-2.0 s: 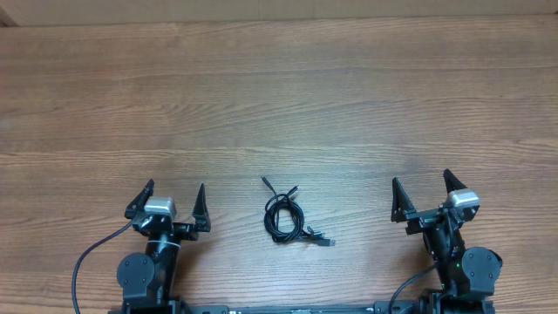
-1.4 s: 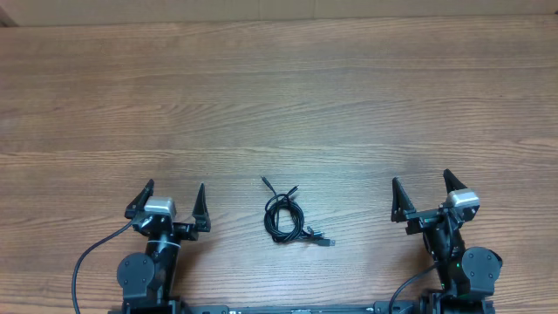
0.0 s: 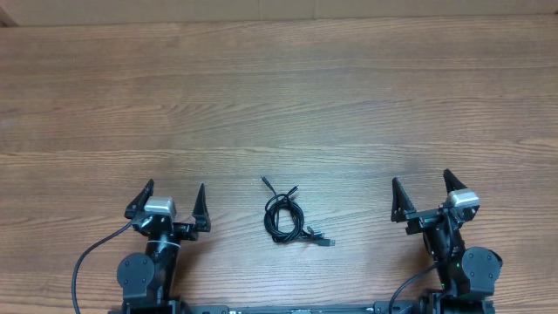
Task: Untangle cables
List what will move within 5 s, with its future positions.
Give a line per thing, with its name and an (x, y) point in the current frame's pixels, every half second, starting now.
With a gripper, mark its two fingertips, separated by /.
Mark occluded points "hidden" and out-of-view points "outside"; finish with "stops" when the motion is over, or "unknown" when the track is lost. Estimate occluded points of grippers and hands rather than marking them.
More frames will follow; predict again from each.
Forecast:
robot's left gripper: (154, 182)/(201, 185) (154, 182)/(200, 185) (153, 182)/(200, 185) (155, 187)/(202, 191) (164, 183)/(210, 193) (171, 167)/(215, 176) (173, 151)/(217, 161) (223, 154)/(265, 175) (246, 174)/(284, 195) (257, 177)/(288, 193) (255, 181)/(293, 199)

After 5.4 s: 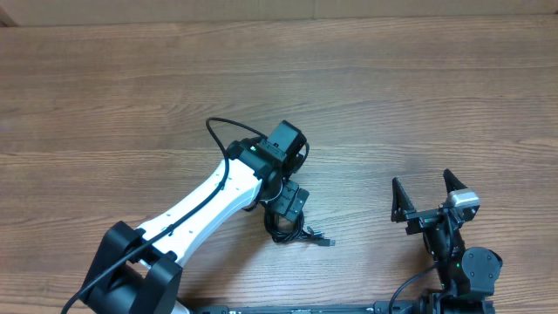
tangled black cable bundle: (288, 218) (288, 218) (288, 218) (291, 217) (293, 216) (297, 215) (302, 211) (310, 202) (321, 192) (338, 170) (352, 149)
robot's left gripper: (258, 191)/(295, 209) (248, 200)/(285, 218) (251, 201)/(285, 218) (263, 201)/(284, 210) (273, 203)/(281, 207) (280, 204)/(280, 205) (286, 204)/(286, 204) (291, 190)/(291, 190) (307, 184)/(307, 184) (316, 163)/(316, 163) (333, 152)/(333, 152)
robot's right gripper: (397, 179)/(442, 171) (397, 179)/(442, 171) (397, 179)/(442, 171) (397, 179)/(442, 171) (397, 179)/(442, 171) (397, 179)/(442, 171) (397, 179)/(442, 171) (397, 179)/(442, 171) (388, 184)/(428, 173) (404, 188)/(449, 175) (399, 159)/(439, 156)

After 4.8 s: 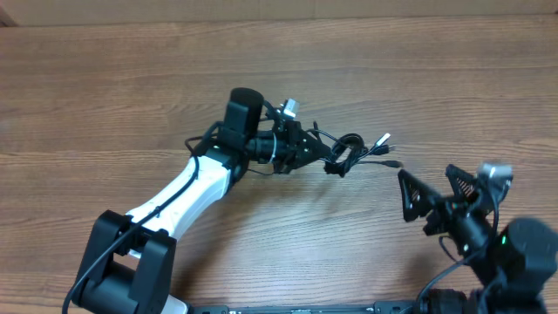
tangled black cable bundle: (349, 154) (361, 146) (373, 144) (379, 146) (385, 157) (385, 160) (381, 163) (368, 193) (361, 215) stops
robot's left gripper: (331, 152)/(331, 152) (341, 150)/(341, 150) (352, 150)/(352, 149) (367, 161)/(367, 160) (371, 167)/(371, 166) (369, 171)/(375, 160) (365, 159)/(378, 146) (339, 173)/(362, 164) (297, 186)/(332, 183) (298, 200)/(332, 223) (316, 189)/(345, 221)
robot's right gripper: (403, 170)/(444, 166) (380, 165)/(413, 157) (365, 190)/(387, 166) (369, 186)/(384, 168) (377, 175)/(379, 174) (378, 174)/(378, 174) (384, 168)/(384, 168) (385, 167)/(385, 167) (382, 161)/(382, 161) (375, 156)/(406, 152) (384, 147)/(415, 154)

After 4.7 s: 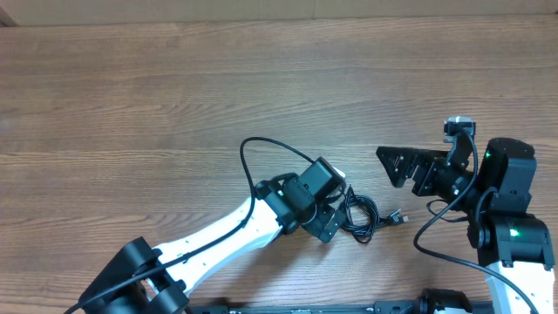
tangled black cable bundle: (361, 215) (361, 215) (361, 215) (359, 216) (356, 216) (353, 216) (357, 191) (362, 166) (366, 141) (380, 151) (382, 154)
robot's left gripper: (301, 197)/(336, 222) (332, 201)/(350, 241) (355, 220)/(350, 265) (354, 223)/(347, 260) (347, 226)/(344, 242) (345, 233)/(344, 234) (334, 206)/(334, 206) (333, 161)/(333, 161) (363, 162)/(364, 162) (377, 176)/(377, 176) (379, 180)/(380, 180)
robot's right gripper: (380, 150)/(412, 152) (395, 146)/(424, 159) (409, 146)/(436, 163) (408, 146)/(435, 163) (407, 146)/(435, 162) (407, 147)/(435, 163) (404, 147)/(430, 161) (386, 162)/(406, 157) (381, 177)/(394, 159) (379, 193)/(381, 164) (374, 186)/(375, 171)

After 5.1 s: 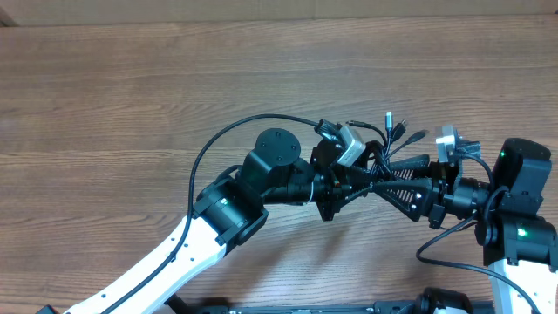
tangled black cable bundle: (382, 154) (375, 152) (372, 154) (373, 159) (369, 170) (368, 171) (367, 172) (369, 166) (368, 155) (358, 138) (353, 140)
robot's left gripper: (378, 181)/(378, 181) (373, 179)/(374, 180) (371, 183)/(371, 183) (369, 189)/(369, 189) (359, 206)/(359, 206) (354, 213)/(354, 213) (354, 208)/(354, 208) (358, 178)/(358, 178) (348, 156)/(348, 156) (345, 153)/(345, 154) (335, 152)/(335, 152)
robot's right gripper: (374, 186)/(375, 171) (376, 174)/(376, 174) (376, 174)/(376, 174) (378, 172)/(378, 172) (382, 167)/(382, 167) (383, 165)/(383, 165) (385, 164)/(385, 164) (389, 157)/(389, 157) (391, 156)/(391, 156) (385, 157)/(404, 153) (382, 162)/(394, 151)

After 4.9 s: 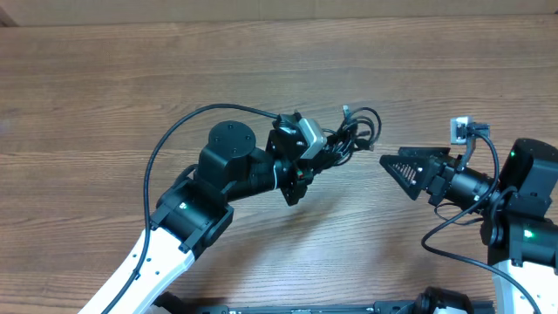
tangled black cable bundle: (351, 137) (362, 151) (369, 158) (370, 151) (372, 145) (378, 150) (378, 164) (373, 168) (362, 149) (359, 144) (365, 149)
robot's left gripper: (337, 153)/(337, 153) (355, 173)/(355, 173) (366, 179)/(366, 179) (370, 172)/(370, 172) (384, 166)/(385, 166) (392, 183)/(392, 183) (393, 206)/(393, 206) (371, 210)/(371, 210) (358, 175)/(358, 175) (354, 158)/(354, 158) (375, 177)/(375, 177)
robot's right gripper: (383, 159)/(397, 151) (383, 164)/(389, 152) (384, 161)/(388, 155) (387, 157)/(387, 156) (387, 158)/(387, 158) (386, 160)/(386, 160) (385, 162)/(385, 162) (383, 163)/(385, 161) (382, 162)/(389, 154) stops

